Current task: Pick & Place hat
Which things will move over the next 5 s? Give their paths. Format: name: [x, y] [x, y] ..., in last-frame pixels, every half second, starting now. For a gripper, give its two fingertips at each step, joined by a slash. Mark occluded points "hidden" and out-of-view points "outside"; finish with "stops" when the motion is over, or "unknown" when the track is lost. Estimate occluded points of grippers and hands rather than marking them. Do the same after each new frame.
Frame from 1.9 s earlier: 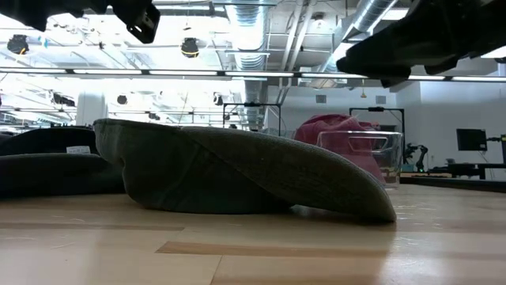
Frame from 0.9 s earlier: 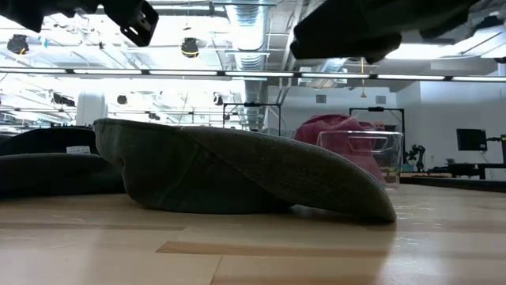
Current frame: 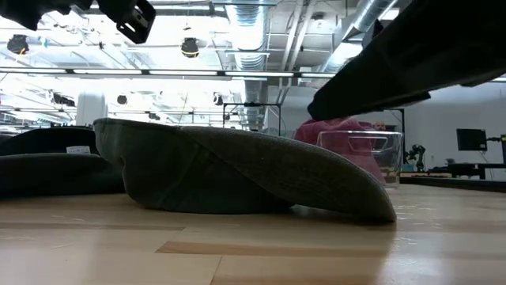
olive green baseball cap: [237, 169] [237, 169] [237, 169] [225, 172] [259, 118] [265, 48] [263, 22] [253, 26] [240, 33] [240, 34] [244, 22]
robot's left gripper: outside outside outside outside outside outside [185, 5]/outside [189, 20]/[193, 18] [201, 27]/[206, 26] [243, 30]/[246, 30] outside
robot's right gripper: [318, 106]/[311, 113] [314, 111]/[309, 119] [316, 148]/[308, 151] [304, 183]/[305, 181] [317, 85]/[318, 86] outside outside outside outside outside outside

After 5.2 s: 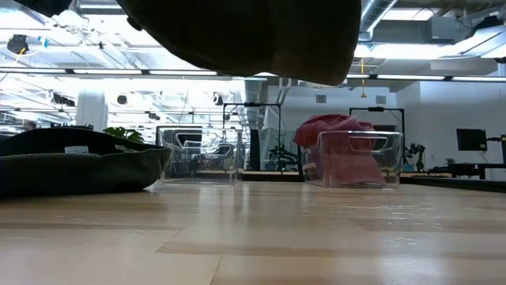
olive green baseball cap: [245, 17] [238, 22] [277, 6] hidden hidden hidden hidden hidden hidden [272, 4] [273, 4]

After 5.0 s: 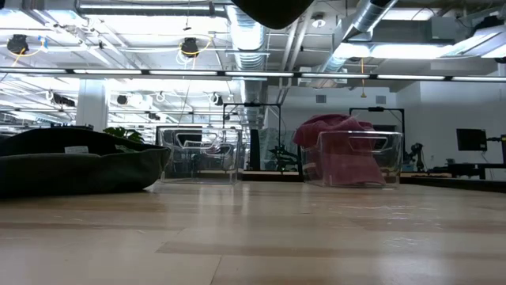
olive green baseball cap: [273, 4] [271, 5] [266, 8] [266, 6] [266, 7] [266, 8] [165, 7] [64, 7] [194, 10] [200, 7] [209, 22]
robot's right gripper: outside outside outside outside outside outside outside outside outside outside/[321, 5] [304, 77]/[303, 80]

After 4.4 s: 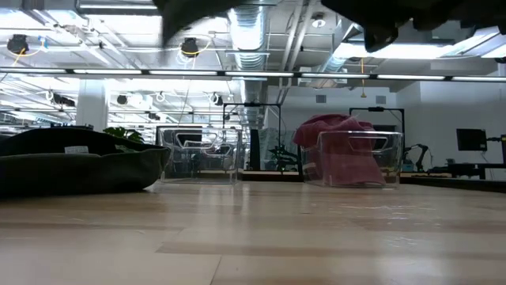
olive green baseball cap: [198, 4] [207, 19] [217, 33] [215, 60] [214, 87] [212, 107] [209, 118] [209, 124] [211, 128] [211, 135] [211, 136]
robot's left gripper: outside outside outside [211, 37]/[211, 37] [206, 57]/[206, 57] [209, 80]/[209, 80] [205, 90]/[204, 90] [206, 90]/[206, 90] [210, 96]/[210, 96] [210, 102]/[210, 102] [210, 103]/[210, 103]
robot's right gripper: outside [308, 69]/[305, 74] [299, 100]/[299, 100] [298, 104]/[298, 104] stops

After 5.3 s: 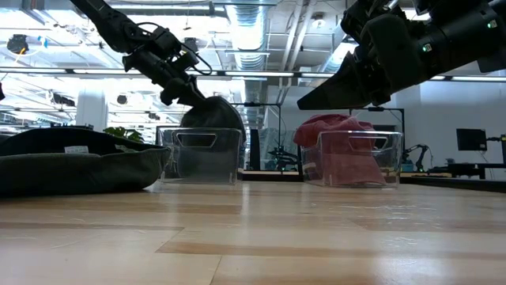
robot's left gripper: [209, 105]/[208, 106] [207, 104]/[205, 107] [186, 80]/[189, 83] [185, 72]/[187, 73] [166, 103]/[167, 102] [129, 131]/[127, 127] [97, 87]/[91, 78] outside outside [110, 69]/[109, 69] [81, 112]/[72, 112]
robot's right gripper: [297, 105]/[297, 105] [297, 105]/[297, 105] [297, 105]/[297, 105] [297, 105]/[297, 105] [298, 104]/[298, 104] [298, 102]/[298, 102] [317, 86]/[317, 86] [339, 51]/[339, 51] [318, 95]/[318, 95] [282, 105]/[282, 105] [281, 96]/[281, 96]

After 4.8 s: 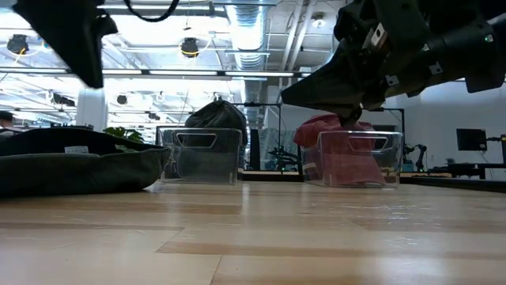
dark green cap with white label: [71, 162] [71, 162] [71, 162] [71, 162] [71, 162] [77, 150] [93, 119] [109, 88] [127, 51] [130, 38] [118, 45]
robot's left gripper: [102, 86]/[98, 85] [61, 138]/[53, 137] [68, 140]/[67, 135] [63, 141]/[62, 139] [67, 145]/[66, 144] [49, 172]/[48, 174] [43, 178]/[40, 180] [62, 123]/[62, 123] outside outside outside
robot's right gripper: [280, 97]/[280, 97] [281, 96]/[281, 96] [280, 97]/[280, 97] [280, 97]/[280, 97] [280, 96]/[280, 96] [280, 96]/[280, 96] [280, 96]/[280, 96] [280, 97]/[280, 97] [281, 99]/[281, 99] [249, 17]/[249, 17] outside

